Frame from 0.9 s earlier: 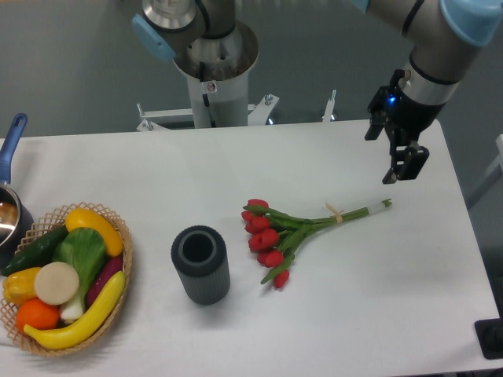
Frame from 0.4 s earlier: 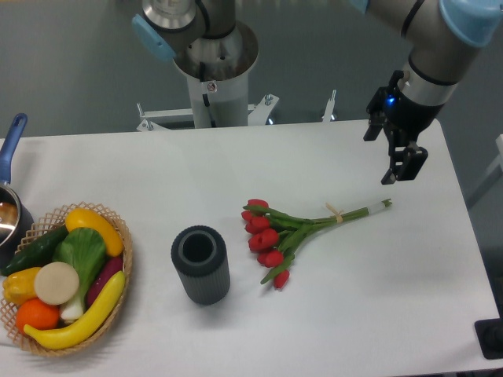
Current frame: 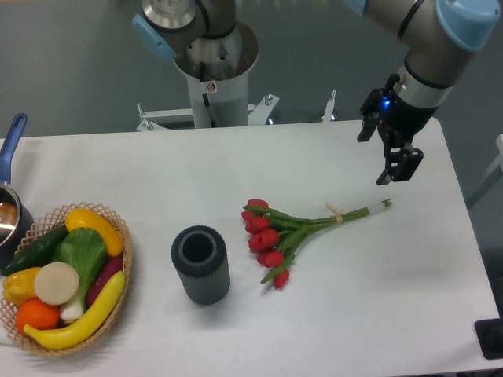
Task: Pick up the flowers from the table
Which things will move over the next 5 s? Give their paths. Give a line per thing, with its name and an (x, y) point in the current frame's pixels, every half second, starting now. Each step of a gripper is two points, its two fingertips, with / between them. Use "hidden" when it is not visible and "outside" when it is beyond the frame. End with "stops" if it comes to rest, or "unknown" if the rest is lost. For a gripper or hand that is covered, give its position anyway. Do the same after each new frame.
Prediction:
gripper: (381, 181)/(363, 142) (370, 184)/(347, 146) (342, 206)/(320, 168) (333, 221)/(311, 186) (323, 231)/(300, 198) (320, 238)/(296, 205) (316, 240)/(292, 208) (311, 244)/(289, 212) (305, 245)/(287, 217) (301, 240)/(289, 223) (303, 237)/(294, 224)

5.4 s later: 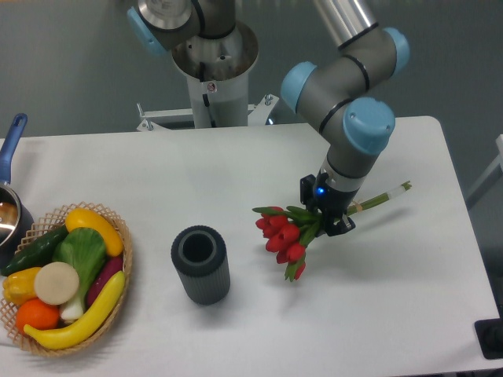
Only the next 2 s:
bouquet of red tulips: (311, 225) (304, 232) (293, 234) (279, 218) (273, 207)
gripper: (322, 234)/(312, 221) (320, 241)/(306, 228) (313, 251)/(294, 238) (287, 243)/(267, 227) (289, 234)/(268, 218)

